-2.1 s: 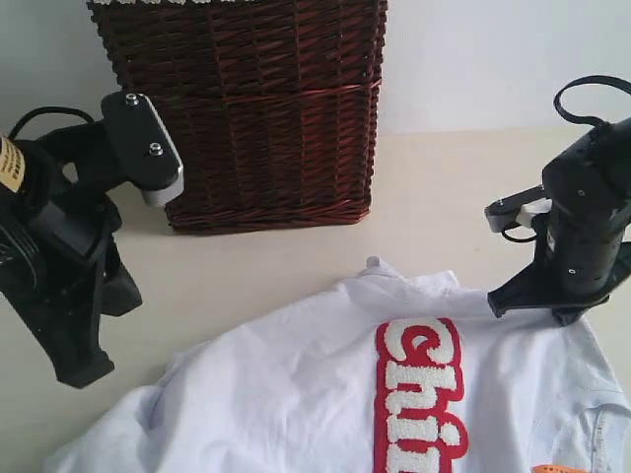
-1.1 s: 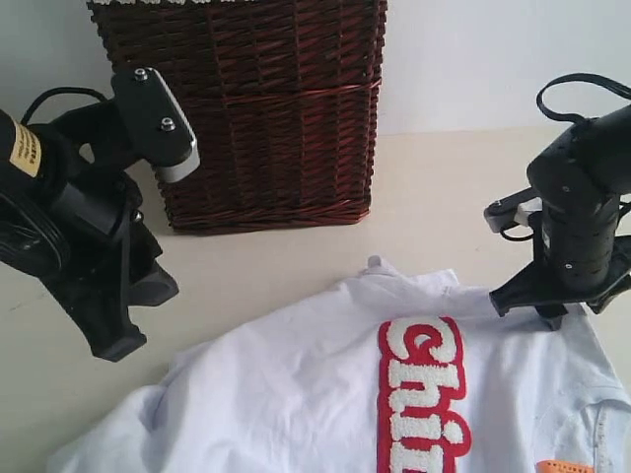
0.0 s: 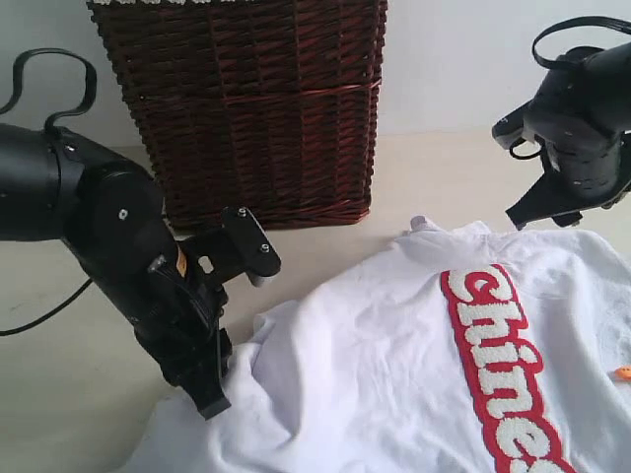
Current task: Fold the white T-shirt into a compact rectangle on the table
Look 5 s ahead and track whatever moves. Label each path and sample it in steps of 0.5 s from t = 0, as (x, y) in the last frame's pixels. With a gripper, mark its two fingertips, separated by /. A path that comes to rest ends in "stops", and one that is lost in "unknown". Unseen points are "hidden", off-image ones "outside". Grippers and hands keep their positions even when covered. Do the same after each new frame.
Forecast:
white T-shirt with red lettering: (434, 366) (434, 366) (434, 366) (434, 366) (431, 366) (417, 351) (420, 343) (425, 341) (420, 342) (403, 344) (395, 349)
robot's left gripper: (206, 350)/(221, 385) (242, 342)/(260, 375) (251, 323)/(270, 357) (244, 368)/(269, 417) (236, 393)/(253, 427) (222, 350)/(224, 355) (147, 212)/(184, 241) (137, 327)/(169, 350) (77, 423)/(80, 426) (37, 355)/(41, 357) (5, 231)/(66, 264)
robot's right gripper: (568, 221)/(611, 198) (495, 240)/(536, 224) (494, 236)/(516, 228) (498, 231)/(498, 231) (493, 232)/(493, 232) (492, 231)/(492, 231) (464, 320)/(465, 320) (525, 308)/(525, 308) (527, 306)/(527, 305) (518, 306)/(518, 306) (437, 280)/(448, 271)

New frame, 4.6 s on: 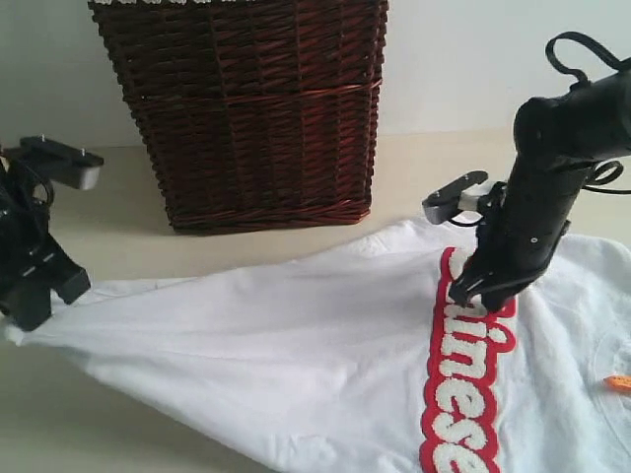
white T-shirt with red lettering: (399, 344) (394, 350) (389, 357) (395, 361) (409, 362) (423, 364) (422, 365) (417, 365) (396, 365) (366, 366) (362, 367)
robot's left gripper: (31, 322)/(41, 328) (38, 223)/(90, 248) (92, 233)/(134, 248) (61, 232)/(105, 238) (177, 285)/(205, 298) (206, 335)/(218, 356) (204, 326)/(223, 351) (228, 349)/(231, 352) (159, 343)/(160, 345) (82, 321)/(84, 323) (141, 263)/(165, 282)
robot's right gripper: (493, 307)/(493, 307) (408, 288)/(422, 276) (314, 404)/(325, 382) (405, 453)/(405, 452) (443, 422)/(443, 419) (413, 355)/(415, 334) (405, 351)/(408, 330) stops

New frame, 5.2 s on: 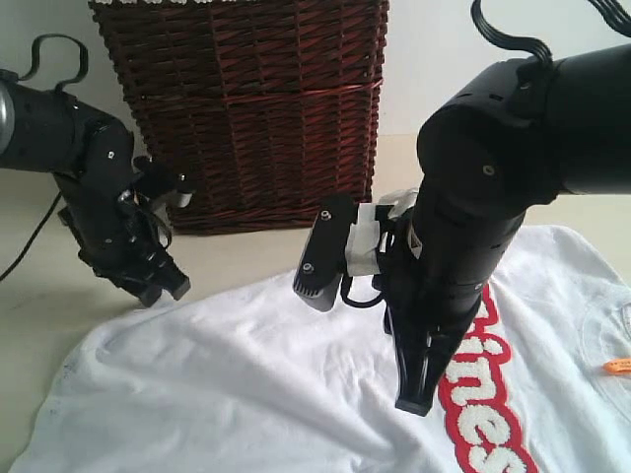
white T-shirt with red lettering: (362, 367) (363, 367) (357, 365) (347, 359) (336, 358) (329, 357) stops
robot's left gripper: (130, 284)/(159, 305) (153, 314)/(171, 328) (118, 301)/(119, 303) (102, 265)/(104, 266) (67, 264)/(69, 265) (62, 264)/(64, 265) (34, 272)/(44, 275) (102, 253)/(135, 264) (135, 378)/(151, 389) (123, 430)/(148, 461) outside
robot's right gripper: (403, 353)/(407, 333) (402, 353)/(406, 332) (402, 352)/(405, 332) (402, 352)/(405, 332) (445, 286)/(446, 285) (524, 304)/(524, 303) (545, 306)/(545, 305) (470, 216)/(491, 207) (478, 256)/(507, 247) (478, 256)/(507, 246) (484, 190)/(517, 180)

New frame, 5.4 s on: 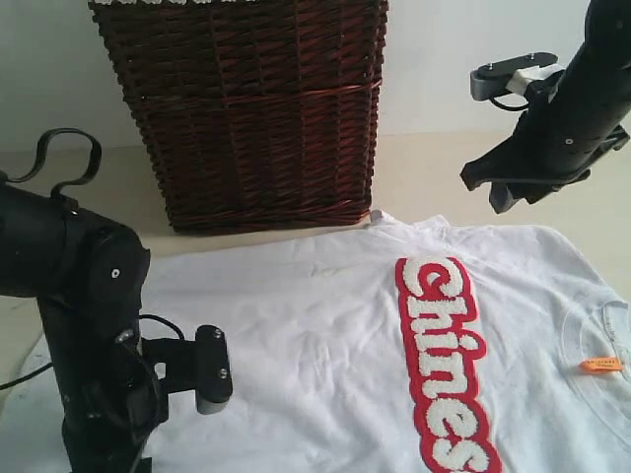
white T-shirt with red lettering: (327, 356) (325, 354) (323, 353) (339, 350) (378, 340) (402, 330) (405, 330) (408, 330) (409, 330) (405, 330) (374, 336)
robot's left gripper: outside (124, 466)/outside (113, 461)/outside (126, 461)/(125, 465) (200, 304)/(199, 318) (119, 242)/(151, 272) (133, 243)/(144, 255) (119, 382)/(128, 419) (127, 351)/(142, 381) (130, 369)/(131, 373) (40, 471)/outside
robot's right gripper: (493, 207)/(526, 197) (476, 189)/(509, 181) (469, 192)/(502, 185) (468, 192)/(501, 185) (467, 191)/(500, 184) (465, 190)/(498, 183) (464, 190)/(497, 183) (459, 188)/(491, 182) stops

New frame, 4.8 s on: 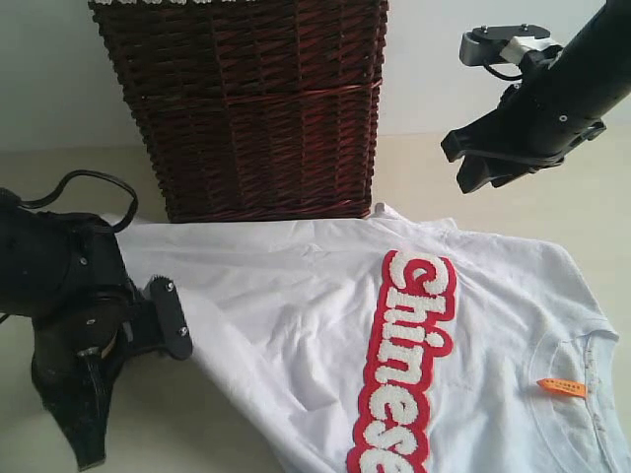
white T-shirt with red lettering: (399, 330) (337, 345) (329, 345) (327, 345) (321, 347) (312, 355) stops
robot's left gripper: (79, 406)/(80, 409) outside outside outside outside outside outside outside (105, 428)/(105, 429) (119, 453)/(119, 454) outside
robot's right gripper: (459, 187)/(490, 181) (453, 187)/(484, 182) (453, 189)/(484, 183) (451, 188)/(482, 183) (451, 188)/(481, 183) (449, 189)/(479, 184) (448, 189)/(478, 184) (451, 189)/(476, 184) (461, 252)/(461, 252) (504, 318)/(504, 318) (557, 314)/(557, 314)

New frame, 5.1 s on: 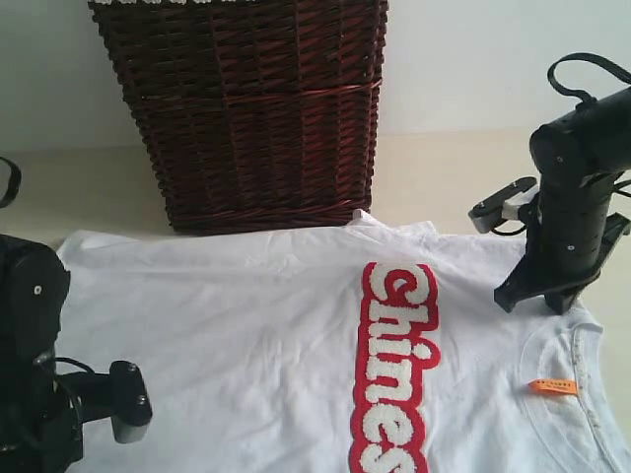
robot's left gripper: outside outside (146, 406)/(146, 406) (152, 405)/(152, 405) (154, 405)/(154, 405) (153, 412)/(153, 413) (155, 409)/(155, 409) (159, 401)/(160, 402) (161, 398)/(161, 399) stops
robot's right gripper: (557, 308)/(557, 308) (534, 240)/(551, 231) (451, 231)/(483, 214) (466, 256)/(467, 256) (428, 278)/(429, 276) (410, 372)/(416, 335) (430, 284)/(459, 250) (413, 304)/(416, 295) (415, 274)/(436, 247) (425, 259)/(450, 246) (440, 226)/(441, 225)

